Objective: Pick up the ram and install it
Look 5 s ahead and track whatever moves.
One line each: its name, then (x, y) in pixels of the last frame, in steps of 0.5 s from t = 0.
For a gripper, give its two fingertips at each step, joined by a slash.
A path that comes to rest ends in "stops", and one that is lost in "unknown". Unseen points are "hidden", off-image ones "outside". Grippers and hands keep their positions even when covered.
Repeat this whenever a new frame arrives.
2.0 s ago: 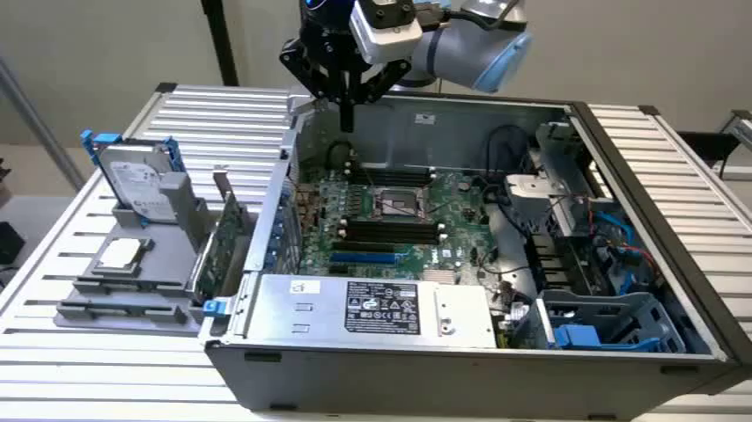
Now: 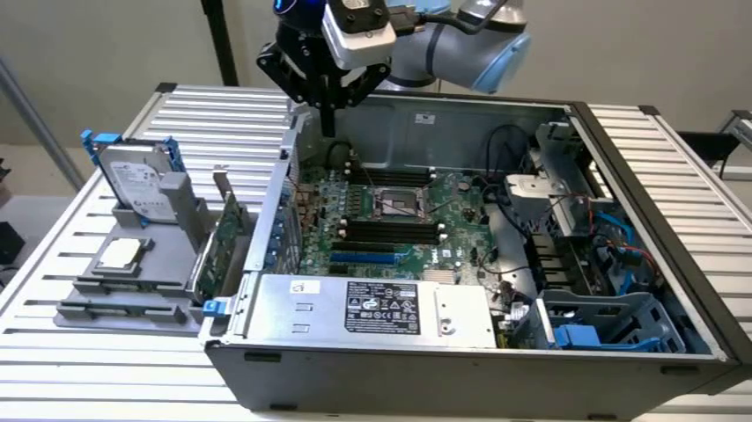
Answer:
gripper: (330, 131)/(330, 131) (318, 137)/(318, 136) (305, 143)/(305, 143) (285, 150)/(284, 150) (261, 156)/(261, 156) (237, 163)/(236, 163) (212, 170)/(212, 170) (188, 176)/(187, 176) (165, 183)/(164, 183) (143, 190)/(143, 190) (123, 197)/(122, 197)

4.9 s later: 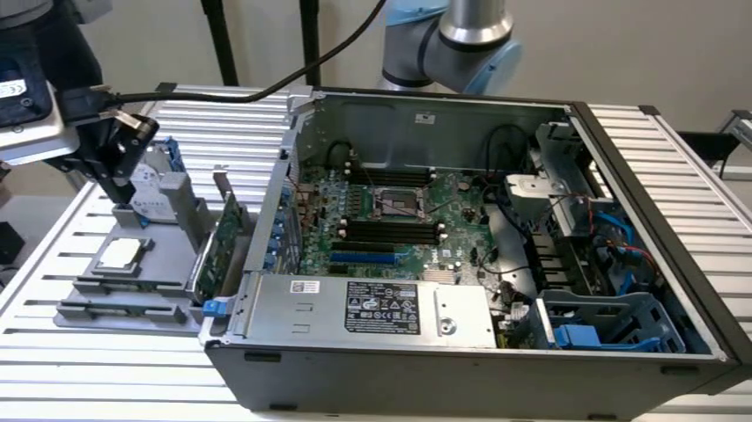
gripper: (127, 196)/(126, 196) (106, 202)/(106, 202) (83, 205)/(83, 205) (65, 208)/(65, 208) stops

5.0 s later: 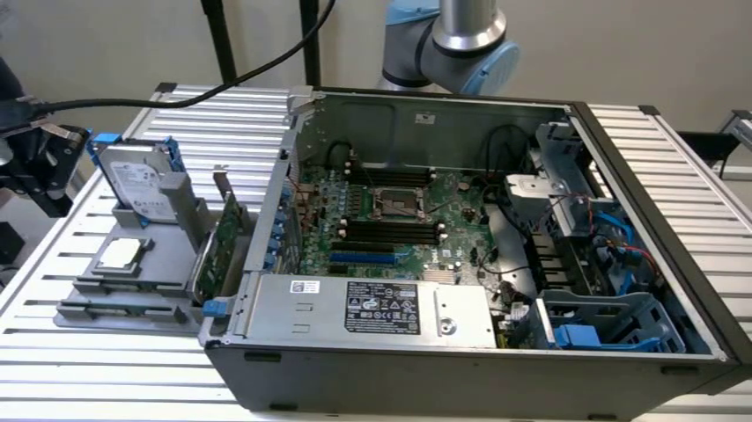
gripper: (65, 209)/(64, 209) (65, 210)/(64, 210) (65, 211)/(64, 211) (65, 212)/(64, 213) (65, 214)/(64, 214) (65, 217)/(64, 217) (64, 220)/(64, 220) (64, 223)/(64, 223) (66, 224)/(65, 224) (67, 226)/(67, 226) (70, 228)/(69, 229)

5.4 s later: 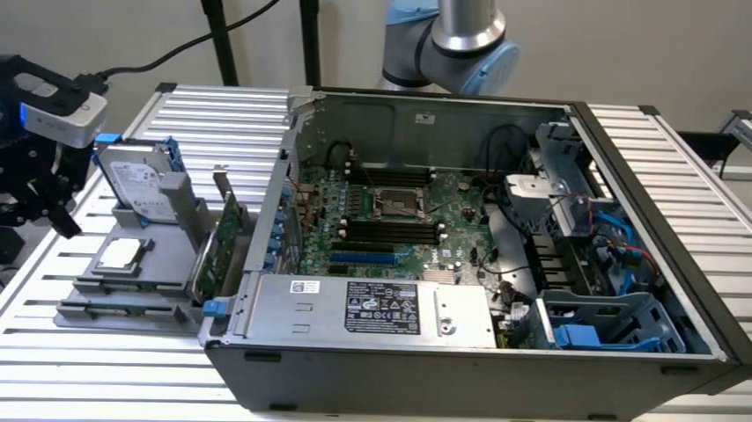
gripper: (72, 230)/(71, 231) (74, 233)/(73, 233) (76, 235)/(76, 235) (78, 237)/(78, 237) (79, 239)/(79, 239) (79, 241)/(79, 241) (81, 243)/(80, 244) (81, 246)/(81, 246) (86, 240)/(76, 254) (91, 242)/(78, 262) (97, 248)/(84, 267)

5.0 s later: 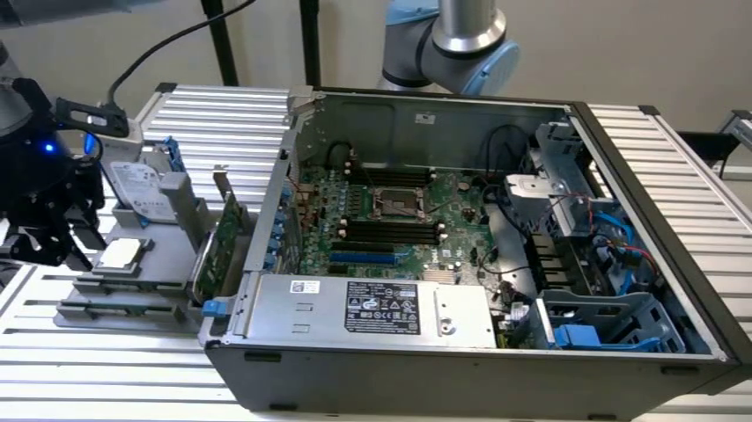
gripper: (97, 248)/(84, 267) (101, 255)/(89, 274) (102, 265)/(90, 285) (104, 271)/(93, 291) (107, 276)/(96, 296) (111, 280)/(100, 300) (114, 285)/(103, 304) (117, 289)/(107, 308) (120, 293)/(110, 312) (123, 297)/(113, 316) (126, 300)/(117, 319)

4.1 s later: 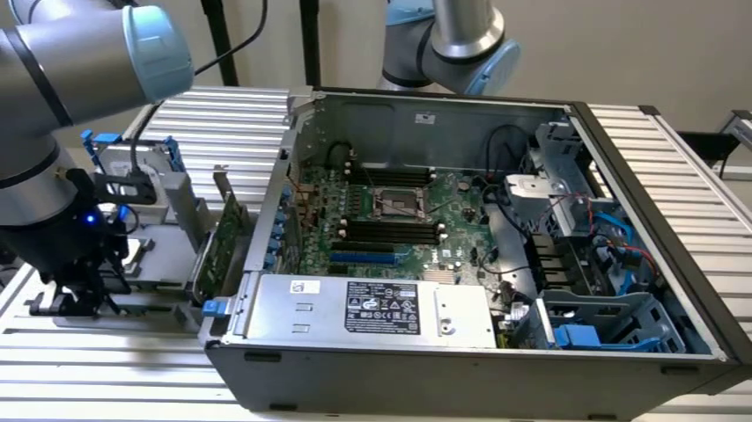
gripper: (120, 294)/(111, 313) (123, 297)/(114, 317) (126, 300)/(117, 319) (129, 301)/(120, 320) (130, 300)/(121, 319) (128, 304)/(121, 318) (126, 308)/(120, 320) stops

